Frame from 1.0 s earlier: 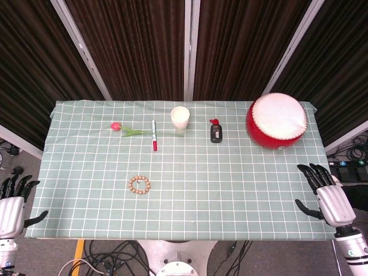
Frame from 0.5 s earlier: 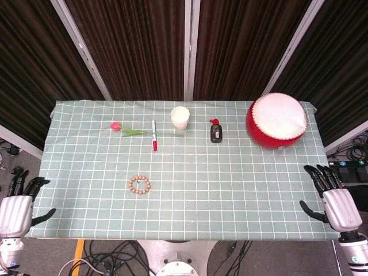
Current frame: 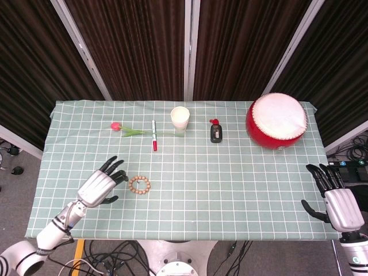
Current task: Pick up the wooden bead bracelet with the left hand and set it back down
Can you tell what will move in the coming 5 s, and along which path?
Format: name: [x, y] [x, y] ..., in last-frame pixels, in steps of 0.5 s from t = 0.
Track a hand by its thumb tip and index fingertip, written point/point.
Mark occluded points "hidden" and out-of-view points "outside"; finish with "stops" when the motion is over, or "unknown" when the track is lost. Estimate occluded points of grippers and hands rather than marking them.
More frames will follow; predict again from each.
wooden bead bracelet: [139, 185] [139, 185] [139, 185] [139, 185] [144, 181] [142, 174] [140, 172] [135, 176] [132, 178] stops
left robot hand: [118, 197]/[127, 180] [132, 197]/[141, 183] [135, 194]/[141, 185] [136, 193]/[140, 187] [140, 186]/[141, 180] [145, 176]/[142, 175] [148, 173]/[143, 177] [141, 175]/[133, 184] [138, 174]/[129, 185] [129, 166]/[128, 186] [130, 167]/[128, 186]
right robot hand: [302, 201]/[306, 166] [305, 201]/[311, 166] [307, 201]/[313, 167] [308, 201]/[315, 167] [309, 202]/[317, 167] [311, 202]/[319, 167] [313, 200]/[321, 166] [317, 197]/[325, 162] [316, 198]/[324, 163] stops

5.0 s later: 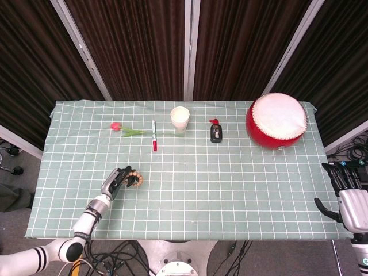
wooden bead bracelet: [133, 179] [133, 179] [136, 178] [140, 177] [141, 177] [140, 176] [140, 176] [140, 175] [143, 175] [144, 172] [146, 173]
left robot hand: [130, 167]/[128, 186] [132, 169]/[129, 186] [136, 170]/[135, 185] [137, 171]/[136, 186] [139, 171]/[138, 187] [137, 170]/[140, 186] [138, 170]/[140, 186] [140, 171]/[141, 187] [140, 170]/[146, 186] [141, 167]/[152, 181] [142, 170]/[148, 175]

